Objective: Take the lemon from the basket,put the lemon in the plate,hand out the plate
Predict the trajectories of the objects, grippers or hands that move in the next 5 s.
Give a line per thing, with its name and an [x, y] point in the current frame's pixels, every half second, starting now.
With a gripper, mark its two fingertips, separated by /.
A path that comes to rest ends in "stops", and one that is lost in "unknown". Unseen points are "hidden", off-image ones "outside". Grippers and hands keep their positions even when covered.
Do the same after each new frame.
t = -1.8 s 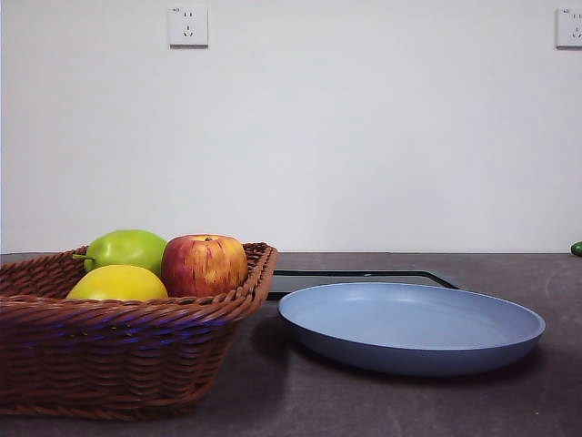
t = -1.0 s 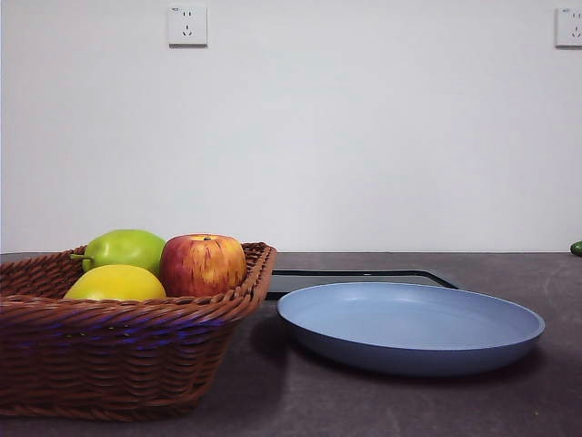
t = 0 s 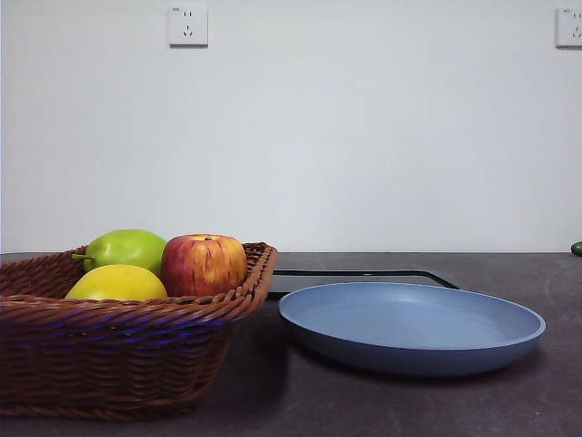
blue plate: [412, 328] [412, 328] [412, 328] [411, 327] [408, 309] [452, 194] [477, 173] [477, 175] [468, 176] [389, 185] [347, 180]
yellow lemon: [116, 301] [116, 301] [116, 301] [116, 301] [116, 301] [116, 301] [116, 301] [116, 290] [193, 141] [284, 57] [320, 104]
left gripper: outside [6, 40]/[2, 50] [25, 14]/[20, 22] [28, 13]/[22, 23] [44, 18]/[14, 69] [121, 133]/[71, 166] [147, 255]/[78, 263] [170, 304]/[85, 300] [244, 136]/[161, 151] [336, 43]/[252, 69] [373, 102]/[285, 111]
right gripper: outside [561, 103]/[573, 112] [532, 218]/[573, 240] [499, 307]/[542, 329] [498, 300]/[513, 305] [544, 191]/[556, 199] [576, 169]/[580, 178] [576, 170]/[580, 180] [567, 173]/[579, 182] [506, 176]/[523, 186] [476, 167]/[496, 177]

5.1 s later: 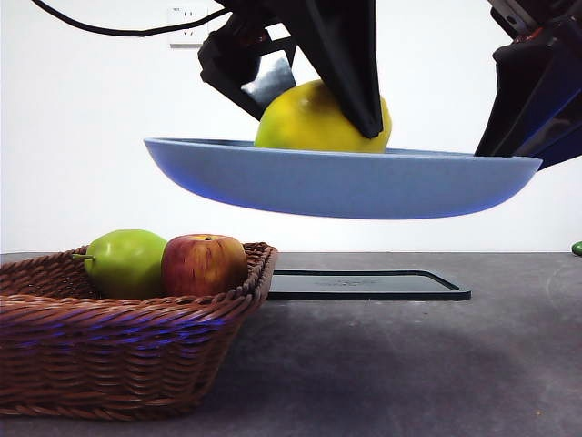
blue plate: [344, 177] [344, 182] [365, 213] [350, 238] [348, 264] [349, 270] stops
yellow lemon: [323, 130] [326, 138] [350, 184] [342, 222] [342, 251] [342, 256] stops
left gripper: [375, 134]/[286, 135] [383, 130]/[284, 133] outside outside outside outside outside outside [32, 2]/[26, 8] outside outside
right gripper: [475, 163]/[495, 173] [473, 168]/[493, 178] [462, 199]/[476, 208] [417, 235]/[426, 241] [410, 262]/[418, 268] [417, 229]/[442, 243] [456, 74]/[461, 77] outside outside outside outside

